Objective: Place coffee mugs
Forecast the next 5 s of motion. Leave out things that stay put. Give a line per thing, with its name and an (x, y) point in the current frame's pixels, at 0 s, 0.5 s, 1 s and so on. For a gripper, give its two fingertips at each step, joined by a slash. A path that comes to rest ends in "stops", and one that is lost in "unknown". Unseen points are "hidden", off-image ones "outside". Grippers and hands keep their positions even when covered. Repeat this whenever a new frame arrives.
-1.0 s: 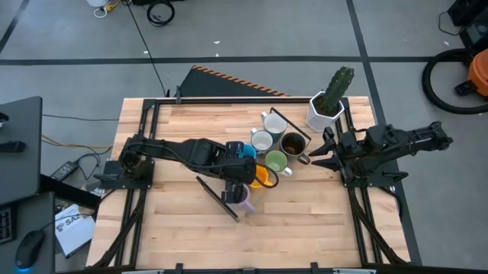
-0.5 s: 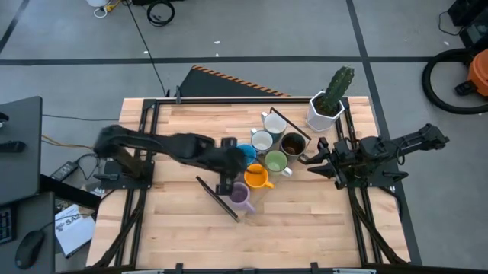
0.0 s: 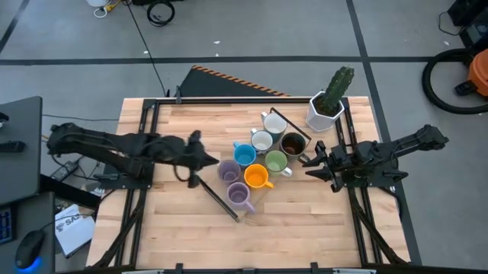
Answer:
robot's left gripper: (220, 162)/(220, 162) (203, 153)/(203, 153) (194, 151)/(194, 152) stops

